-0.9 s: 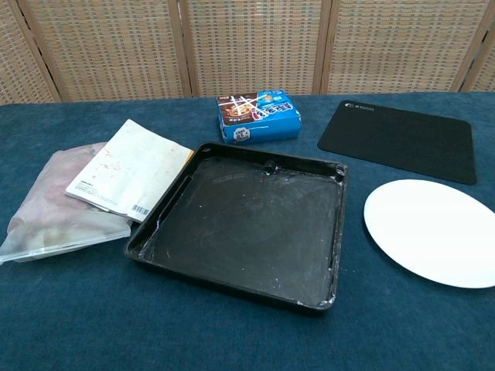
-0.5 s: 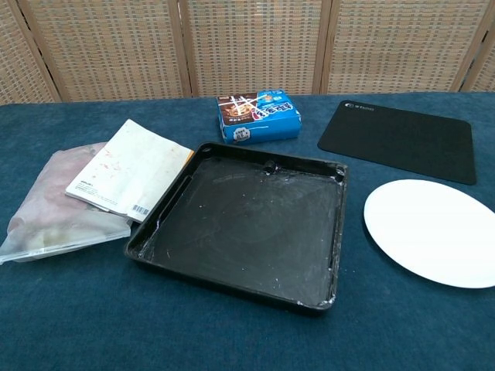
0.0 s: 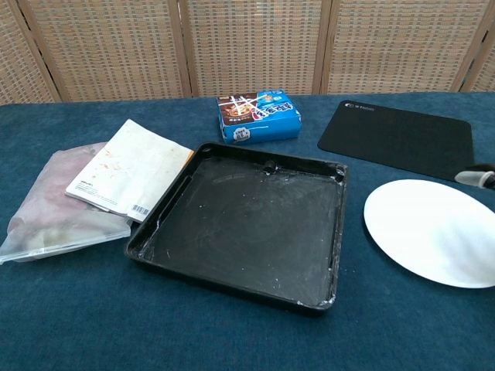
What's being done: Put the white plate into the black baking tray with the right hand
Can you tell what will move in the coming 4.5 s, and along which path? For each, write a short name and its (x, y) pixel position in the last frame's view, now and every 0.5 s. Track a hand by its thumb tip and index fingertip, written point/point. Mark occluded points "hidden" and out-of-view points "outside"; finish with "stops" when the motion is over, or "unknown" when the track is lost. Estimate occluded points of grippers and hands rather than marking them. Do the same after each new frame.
white plate: (439, 233) (439, 233) (435, 226) (425, 208) (424, 186) (413, 151) (313, 90) (226, 134) (229, 154) (237, 189)
five-fingered robot hand: (493, 267)/(456, 178) (470, 289)/(423, 206) (452, 282)/(412, 219) (442, 247)/(421, 222) (446, 201)/(436, 196) (441, 128)/(432, 124) (337, 61)/(324, 54) (237, 108)/(227, 99) (243, 138)/(234, 133) (280, 179)/(223, 125)

